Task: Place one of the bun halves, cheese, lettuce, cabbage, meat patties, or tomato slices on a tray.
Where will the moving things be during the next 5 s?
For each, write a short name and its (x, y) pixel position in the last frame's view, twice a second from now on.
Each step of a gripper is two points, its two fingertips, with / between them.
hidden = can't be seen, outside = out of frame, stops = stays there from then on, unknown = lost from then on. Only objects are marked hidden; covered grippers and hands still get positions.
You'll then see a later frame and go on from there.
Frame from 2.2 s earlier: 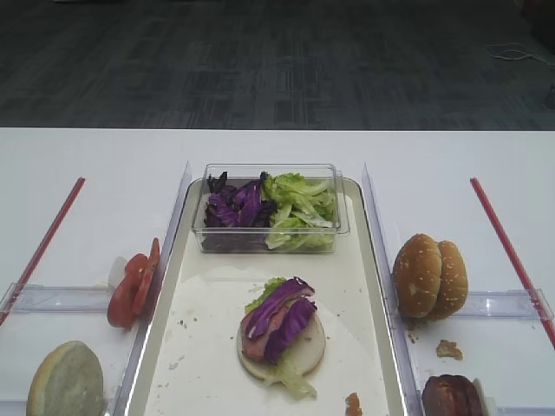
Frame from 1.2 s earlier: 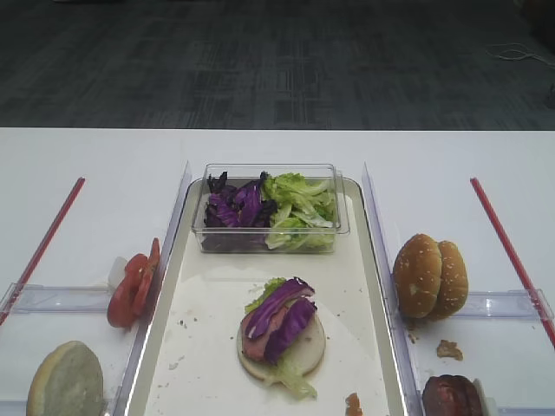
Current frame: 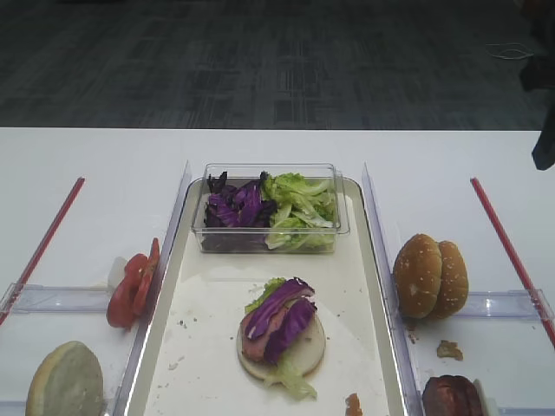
robot's right gripper: (542, 158)/outside (437, 190)/(480, 195) (416, 211)/(458, 215) (408, 219)/(449, 225) (403, 237)/(444, 242) (400, 249)/(439, 254) (394, 245)/(432, 250) (386, 253)/(424, 260) (382, 261)/(418, 268) (398, 265)/(412, 267) (397, 264)/(410, 266)

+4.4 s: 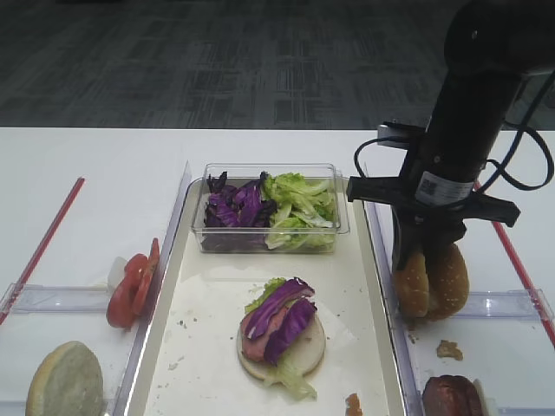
sesame bun top: (411, 278) (410, 278) (411, 274) (394, 255) (372, 248) (345, 242) (312, 243) (279, 255) (261, 271) (265, 283) (270, 295)
sesame bun top with torn crust: (444, 281) (444, 281) (450, 285) (441, 302) (447, 321) stops
robot's right gripper: (397, 264)/(412, 266) (397, 265)/(411, 267) (397, 260)/(411, 262) (383, 235)/(396, 238) (364, 230)/(376, 234) (338, 214)/(349, 218) (302, 224)/(312, 230) (279, 240)/(286, 247) (264, 258)/(269, 265) (269, 289)/(275, 295) (272, 281)/(278, 288)

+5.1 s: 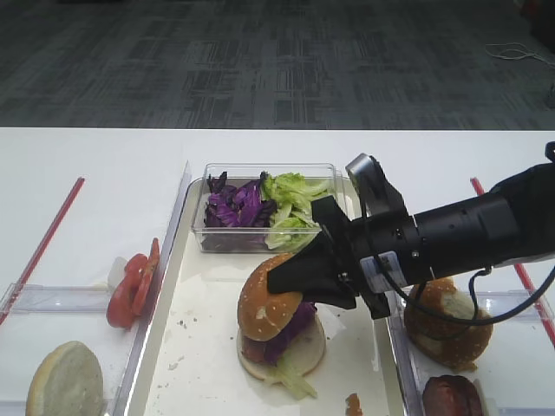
sesame bun top: (271, 296) (273, 300) (276, 310) (277, 314) (278, 317) (279, 318) (279, 319) (279, 319) (279, 318) (284, 321) (288, 322)
robot's right gripper: (273, 281)/(278, 288) (275, 283)/(281, 290) (277, 289)/(288, 302) (272, 282)/(290, 304) (274, 292)/(294, 314) (276, 299)/(296, 322) (276, 301)/(297, 324) (284, 304)/(307, 326) (292, 297)/(318, 316) (305, 278)/(333, 294) (323, 246)/(354, 258)

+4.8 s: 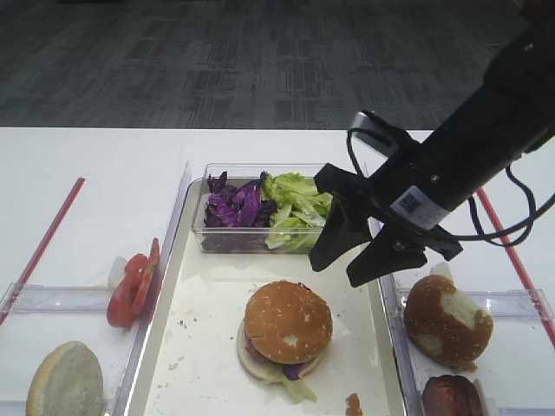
robot's right gripper: (317, 262)/(347, 275) (360, 195)/(394, 200) (394, 160)/(430, 162) (442, 152)/(480, 151) (521, 161)/outside (531, 165)/outside outside outside outside outside outside

